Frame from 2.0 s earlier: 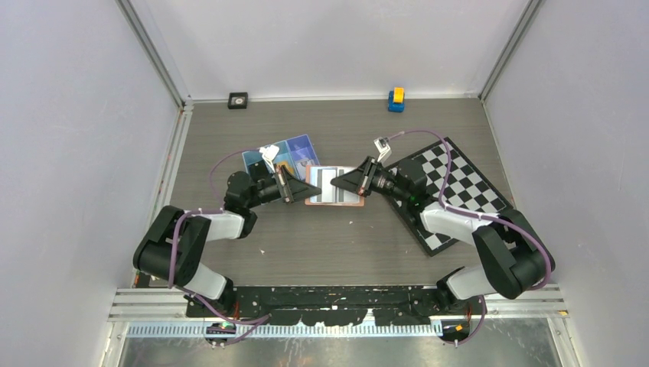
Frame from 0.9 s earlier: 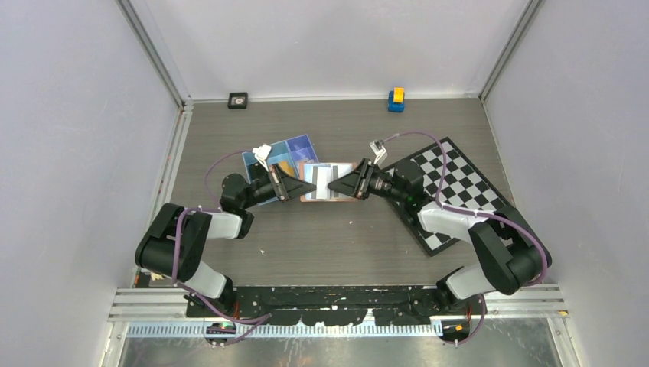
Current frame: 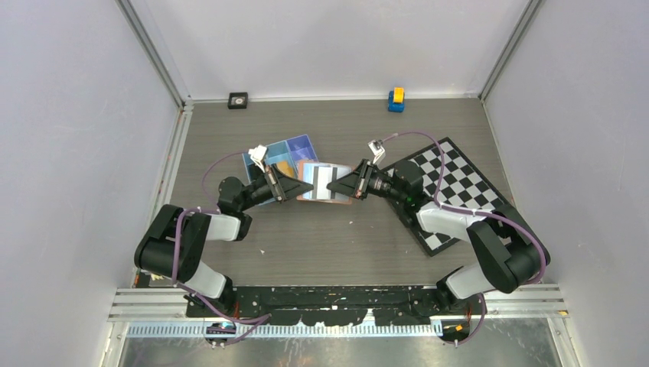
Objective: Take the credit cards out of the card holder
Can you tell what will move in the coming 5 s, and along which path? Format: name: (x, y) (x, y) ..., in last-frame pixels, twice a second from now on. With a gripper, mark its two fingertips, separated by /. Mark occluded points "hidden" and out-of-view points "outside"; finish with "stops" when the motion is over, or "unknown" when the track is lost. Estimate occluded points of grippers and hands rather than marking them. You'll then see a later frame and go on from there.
tan card holder: (324, 181) (322, 181) (303, 177) (278, 174) (258, 175) (260, 177) (265, 178) (280, 173) (301, 160) (315, 157) (319, 159)
white card with dark stripe: (321, 182) (321, 182) (328, 167) (329, 157) (313, 157) (306, 158) (308, 163) (308, 165) hidden hidden hidden
white card with dark stripe: (339, 182) (336, 182) (316, 176) (290, 170) (269, 170) (272, 173) (276, 174) (292, 170) (314, 157) (328, 155) (331, 157)
robot's left gripper: (312, 185)/(312, 185) (309, 184)/(309, 184) (297, 180)/(297, 179) (270, 182)/(271, 182) (254, 185)/(255, 185) (256, 187)/(257, 186) (260, 188)/(261, 187) (271, 181)/(272, 181) (293, 162)/(294, 162) (304, 164)/(304, 164) (306, 165)/(306, 165)
robot's right gripper: (329, 185)/(329, 185) (329, 185)/(329, 185) (342, 179)/(342, 179) (336, 160)/(336, 160) (318, 158)/(318, 158) (310, 159)/(310, 159) (307, 157)/(313, 158) (323, 167)/(342, 168) (330, 172)/(345, 176) (327, 163)/(337, 166) (337, 163)/(340, 163)

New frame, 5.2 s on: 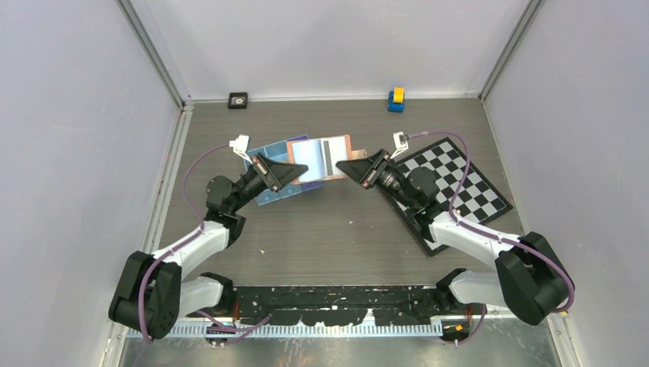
tan card holder: (320, 159) (325, 171) (321, 176) (316, 172) (314, 173) (311, 172) (307, 169) (309, 170) stops
white card with dark stripe: (333, 157) (335, 167) (329, 172) (325, 168) stops
robot's left gripper: (306, 166)/(306, 166) (285, 172)/(294, 167) (310, 179)/(315, 176) (316, 174)/(319, 171) (309, 174)/(312, 170) (311, 173)/(313, 169) (309, 167)/(310, 165) (312, 167)/(312, 167) stops
robot's right gripper: (337, 163)/(339, 163) (340, 170)/(341, 170) (333, 174)/(334, 174) (329, 170)/(329, 171) (327, 170)/(328, 170) (324, 173)/(325, 173) (321, 169)/(322, 169) (319, 169)/(320, 169) (326, 168)/(328, 170) stops

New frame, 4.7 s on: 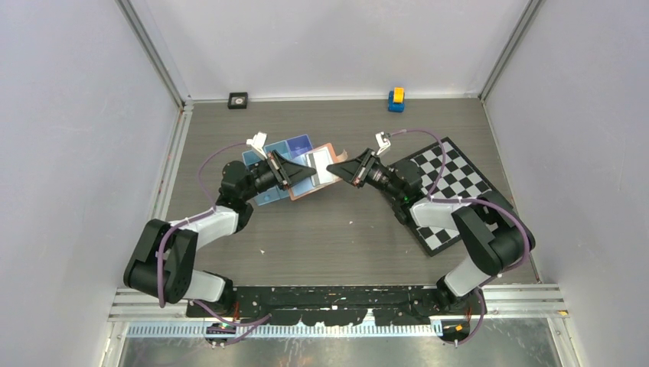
tan card holder: (312, 171) (312, 171) (316, 170) (317, 170) (324, 168) (339, 162) (360, 157) (363, 160) (355, 164) (347, 165) (339, 165)
white card with dark stripe: (320, 167) (320, 166) (322, 166) (322, 166) (317, 168) (309, 171) (303, 163) (307, 164) (307, 164) hidden hidden
robot's left gripper: (315, 170)/(315, 170) (315, 169)/(316, 168) (316, 169)/(316, 169) (315, 169)/(316, 169) (314, 171)/(314, 171) (304, 174)/(304, 174) (297, 164)/(297, 164) (302, 158)/(304, 157) (301, 160)/(315, 152) (320, 179)/(333, 174) (328, 170)/(329, 170)
robot's right gripper: (328, 168)/(328, 168) (329, 165)/(329, 166) (331, 163)/(331, 164) (332, 161)/(332, 164) (333, 164)/(333, 164) (355, 158)/(355, 158) (376, 154)/(376, 154) (377, 159)/(377, 159) (369, 162)/(369, 163) (362, 156)/(362, 156) (357, 158)/(357, 159)

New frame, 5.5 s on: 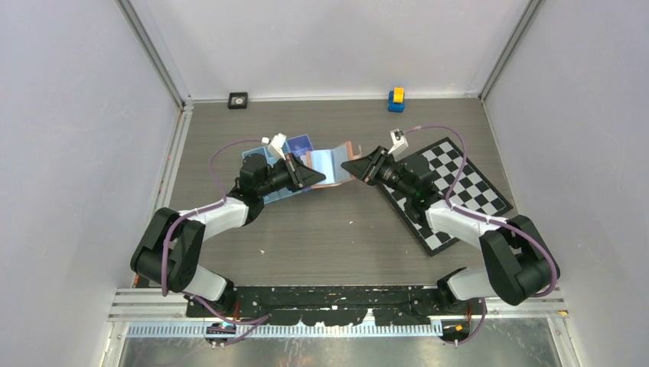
tan card holder: (331, 165) (325, 167) (319, 169) (317, 169) (317, 170) (318, 170) (317, 172) (315, 175) (313, 176) (318, 174) (323, 174)
robot's right gripper: (342, 164)/(345, 165) (344, 172)/(347, 172) (337, 172)/(338, 173) (332, 172)/(335, 173) (342, 170)/(343, 170) (337, 170)/(338, 170) (328, 173)/(329, 173) (327, 173)/(327, 173) (324, 176)/(324, 176) (333, 173)/(335, 173) (333, 175)/(333, 175)

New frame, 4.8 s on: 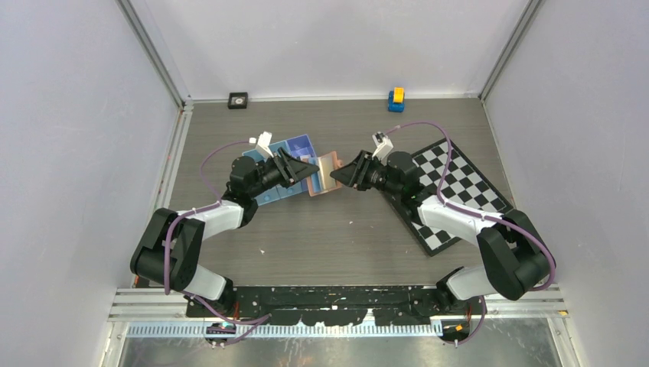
tan card holder: (323, 173) (323, 175) (323, 176) (325, 176) (327, 175) (330, 173) (332, 172) (335, 171) stops
robot's right gripper: (331, 174)/(336, 175) (334, 176)/(334, 176) (332, 175)/(341, 177) (339, 179)/(340, 179) (341, 175)/(341, 175) (354, 167)/(364, 170) (335, 174)/(339, 174) (339, 165)/(343, 167) (336, 165)/(341, 168) (336, 164)/(337, 164) (334, 163)/(334, 163)

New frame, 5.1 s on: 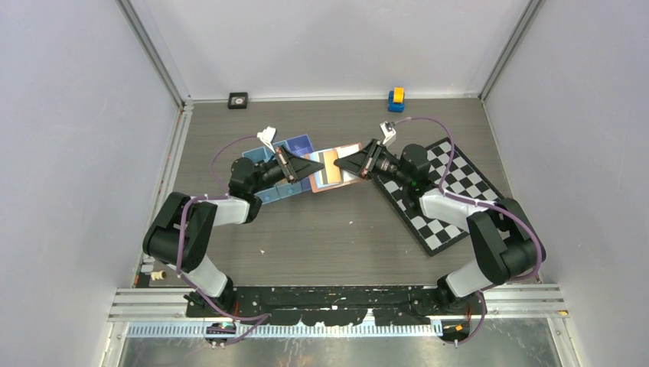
tan card holder: (336, 167) (337, 169) (337, 168) (338, 167) (338, 169) (329, 167) (298, 157) (270, 152) (256, 156) (262, 160) (268, 162)
orange card with dark stripe: (330, 168) (331, 169) (334, 166) (336, 166) (340, 166) (349, 162) (347, 162) (325, 166) (295, 164) (290, 169) (288, 172)
robot's left gripper: (323, 165)/(323, 165) (323, 165)/(324, 164) (323, 165)/(323, 164) (323, 164)/(323, 164) (322, 166)/(322, 165) (318, 163)/(318, 163) (286, 159)/(286, 159) (250, 161)/(251, 160) (244, 164)/(245, 163) (246, 166)/(247, 166) (266, 166)/(267, 166)
robot's right gripper: (334, 163)/(334, 163) (338, 163)/(338, 163) (341, 161)/(341, 161) (344, 160)/(344, 160) (348, 161)/(348, 161) (356, 156)/(356, 156) (361, 155)/(361, 155) (321, 168)/(321, 168) (298, 160)/(298, 160) (283, 168)/(286, 169) (304, 170)/(315, 171)

